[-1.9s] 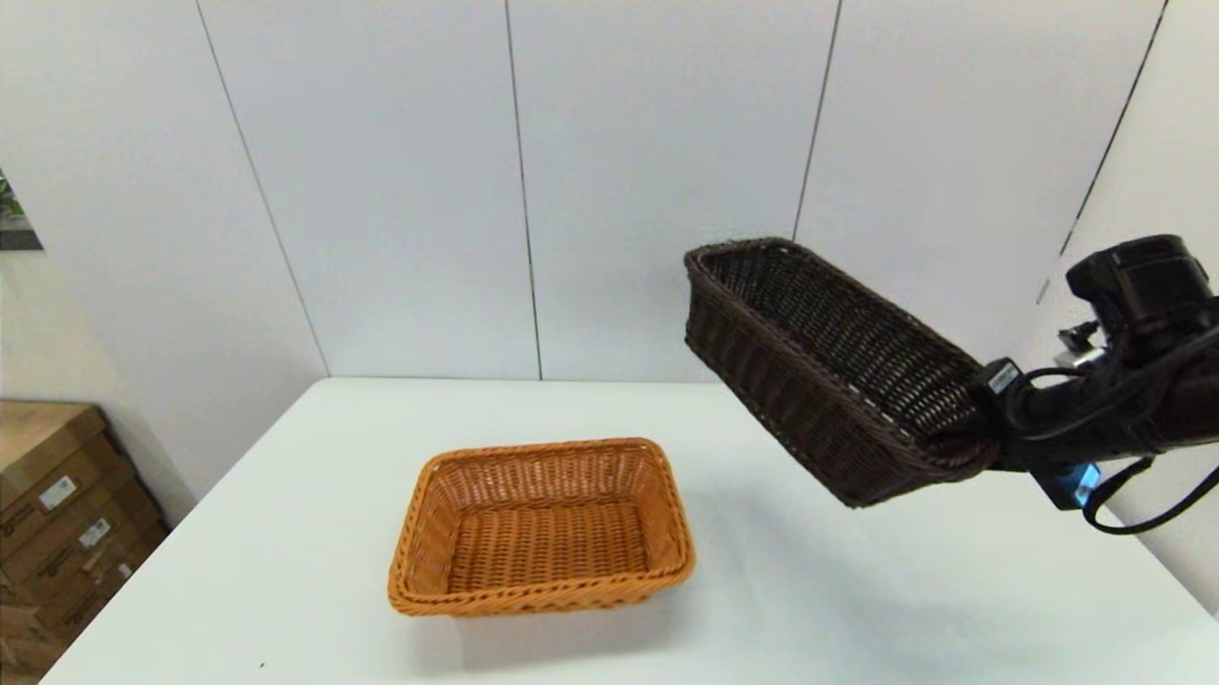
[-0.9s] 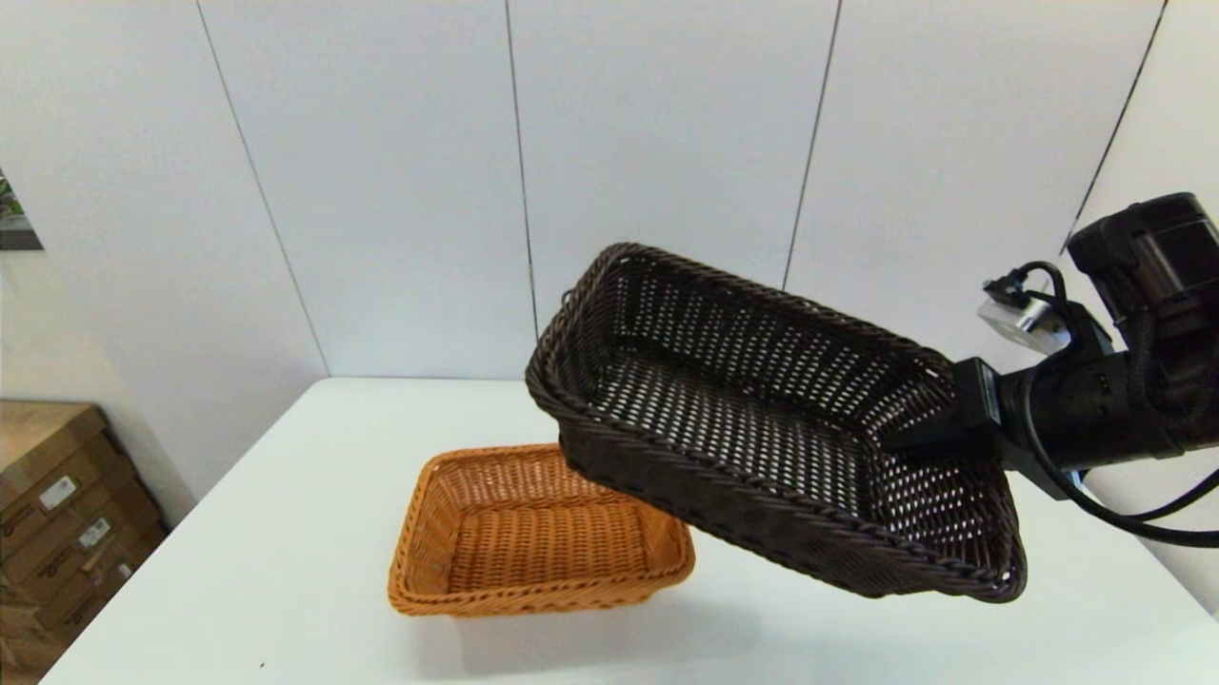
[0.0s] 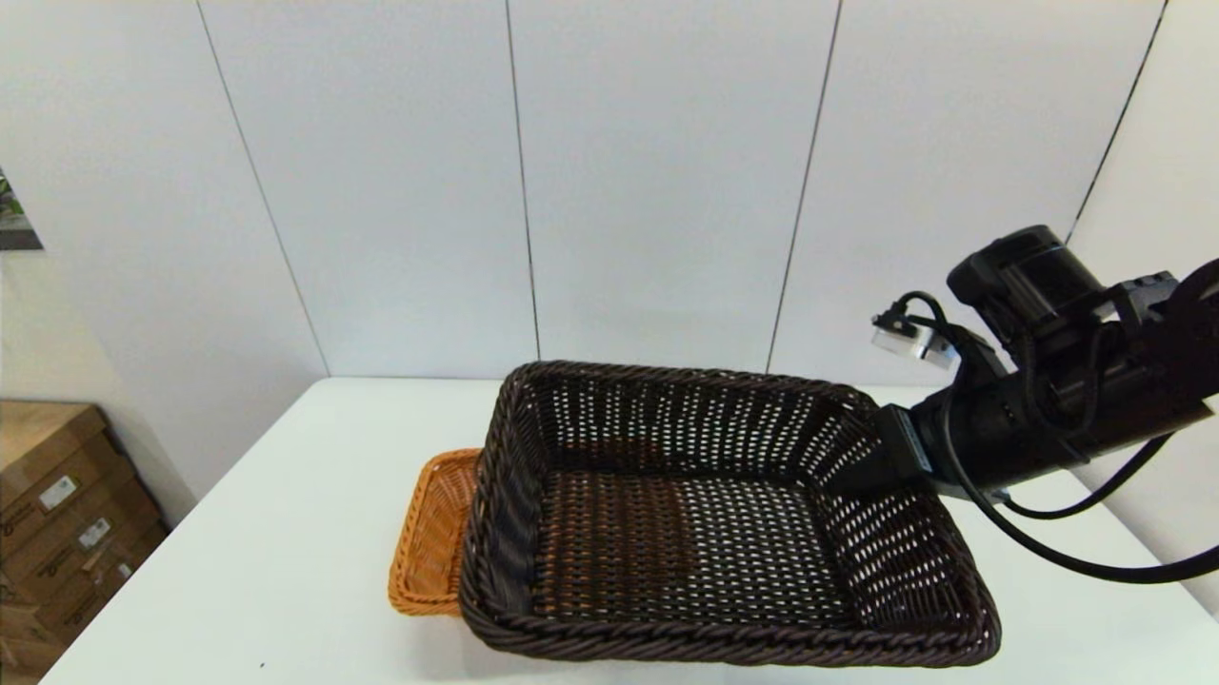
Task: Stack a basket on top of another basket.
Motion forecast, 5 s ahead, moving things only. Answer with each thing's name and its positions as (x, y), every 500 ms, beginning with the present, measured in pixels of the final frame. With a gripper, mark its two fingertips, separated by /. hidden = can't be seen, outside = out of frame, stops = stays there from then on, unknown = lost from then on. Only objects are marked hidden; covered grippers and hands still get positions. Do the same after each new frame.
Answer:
dark brown wicker basket: (716, 521) (715, 489) (688, 470) (624, 470) (571, 477) (545, 488) (531, 489) stops
robot's right gripper: (834, 496)/(847, 499) (838, 469)/(852, 472) (816, 424)/(830, 426) (735, 425)/(749, 427) (691, 439)/(705, 440) (660, 451)/(673, 451) (650, 449)/(663, 450) (646, 448)/(659, 449) (644, 440)/(656, 441) (644, 446)/(656, 448) (644, 451)/(656, 452)

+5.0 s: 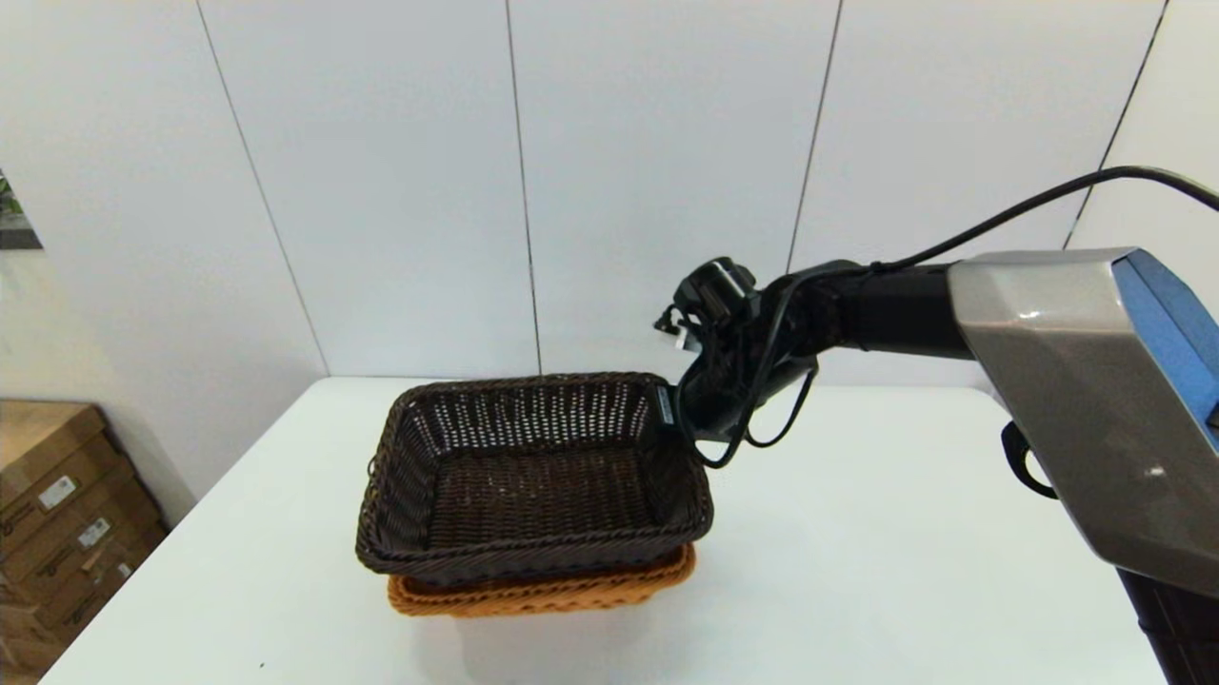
robot's right gripper: (644, 451)/(656, 452) (648, 456)/(660, 457) (647, 464)/(658, 465) (647, 466)/(659, 467) (648, 466)/(660, 467) (648, 465)/(660, 466) (647, 458)/(659, 459) (648, 460)/(659, 461) (647, 463)/(658, 464) (631, 462)/(673, 465) (646, 440)/(703, 447)

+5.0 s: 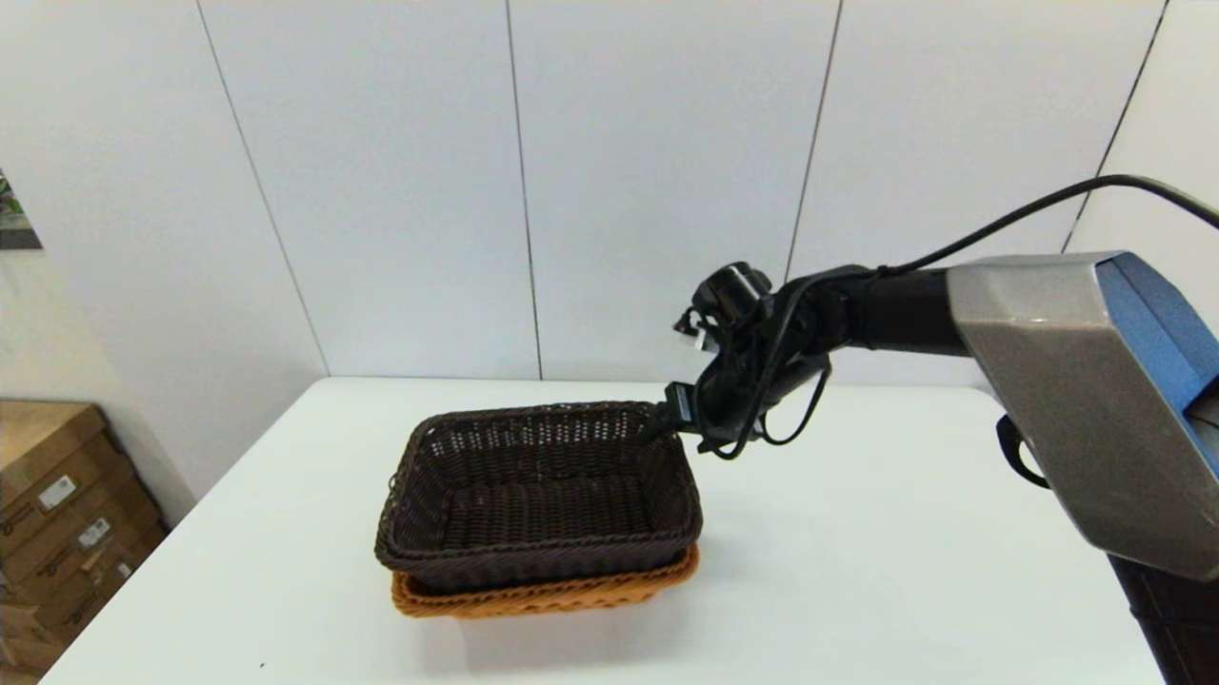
robot's right gripper: (646, 440)/(703, 447) (688, 392)/(756, 406) (805, 343)/(901, 359) (1091, 483)/(1216, 495) outside outside outside outside outside outside outside

